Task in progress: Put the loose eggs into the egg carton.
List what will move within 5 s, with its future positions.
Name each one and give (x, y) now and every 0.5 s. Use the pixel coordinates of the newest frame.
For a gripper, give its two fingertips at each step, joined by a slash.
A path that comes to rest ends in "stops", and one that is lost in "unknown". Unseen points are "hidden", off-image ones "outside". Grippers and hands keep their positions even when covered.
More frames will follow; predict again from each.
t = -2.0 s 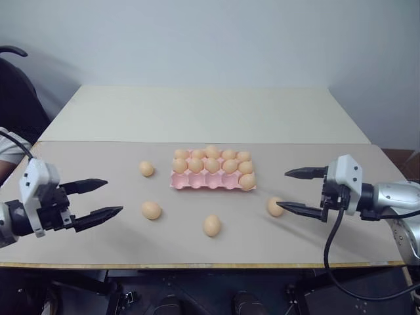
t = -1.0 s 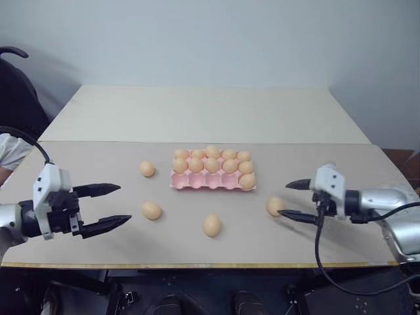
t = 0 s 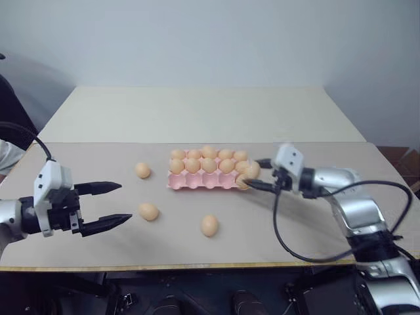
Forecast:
brown egg: (251, 170) (235, 173) (227, 179) (228, 179) (228, 179) (228, 179) (228, 179) hidden hidden (230, 180) (225, 179)
brown egg: (209, 226) (209, 226) (209, 226) (209, 226) (209, 226) (209, 226) (209, 226) (201, 182) (209, 175) (212, 179) (207, 179)
left gripper: (122, 186)/(133, 215) (121, 187)/(132, 216) (117, 188)/(128, 217) (100, 196)/(109, 224) (100, 196)/(109, 224) (104, 194)/(112, 222) (108, 192)/(116, 220) (108, 191)/(117, 220) (109, 192)/(118, 221) (107, 190)/(117, 218) (100, 189)/(112, 214)
right gripper: (253, 161)/(242, 180) (235, 163)/(225, 182) (240, 165)/(230, 188) (285, 185)/(280, 214) (272, 196)/(269, 225) (239, 204)/(235, 232) (205, 213)/(201, 238) (200, 171)/(192, 193) (210, 165)/(201, 181) (247, 157)/(237, 182) (295, 183)/(288, 211)

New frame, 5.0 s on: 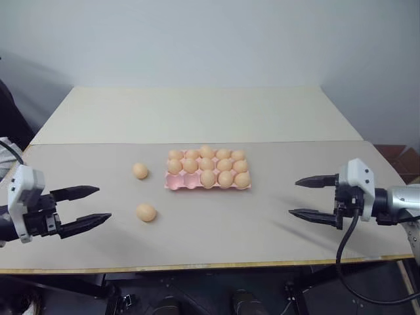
brown egg: (225, 179) (229, 180) stops
brown egg: (207, 179) (211, 179) stops
brown egg: (146, 213) (150, 211) (151, 207) (184, 167) (194, 175) (196, 175) stops
brown egg: (140, 171) (144, 169) (146, 169) hidden (146, 169) hidden (146, 169) (147, 168) (149, 168) (150, 166) (155, 161)
left gripper: (100, 189)/(112, 214) (140, 191)/(152, 214) (150, 198)/(163, 211) (183, 159)/(196, 174) (197, 161)/(207, 184) (152, 166)/(166, 189) (105, 180)/(121, 204) (110, 176)/(127, 196) (134, 165)/(152, 179) (152, 158)/(167, 168) (161, 154)/(172, 162)
right gripper: (295, 183)/(288, 211) (288, 179)/(281, 207) (285, 173)/(277, 203) (285, 172)/(276, 202) (286, 173)/(274, 203) (285, 174)/(275, 203) (283, 174)/(274, 203) (281, 173)/(273, 204) (280, 172)/(270, 203) stops

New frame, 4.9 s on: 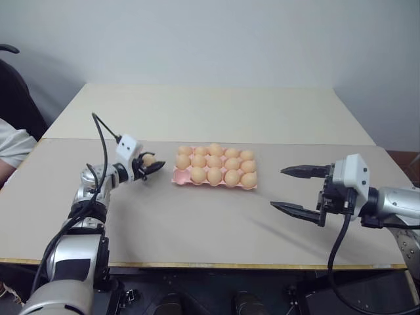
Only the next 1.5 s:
brown egg: (149, 161) (179, 162) (180, 169) (180, 175)
left gripper: (155, 154)/(165, 162) (187, 154)/(196, 163) (149, 167)/(161, 184) (111, 182)/(127, 205)

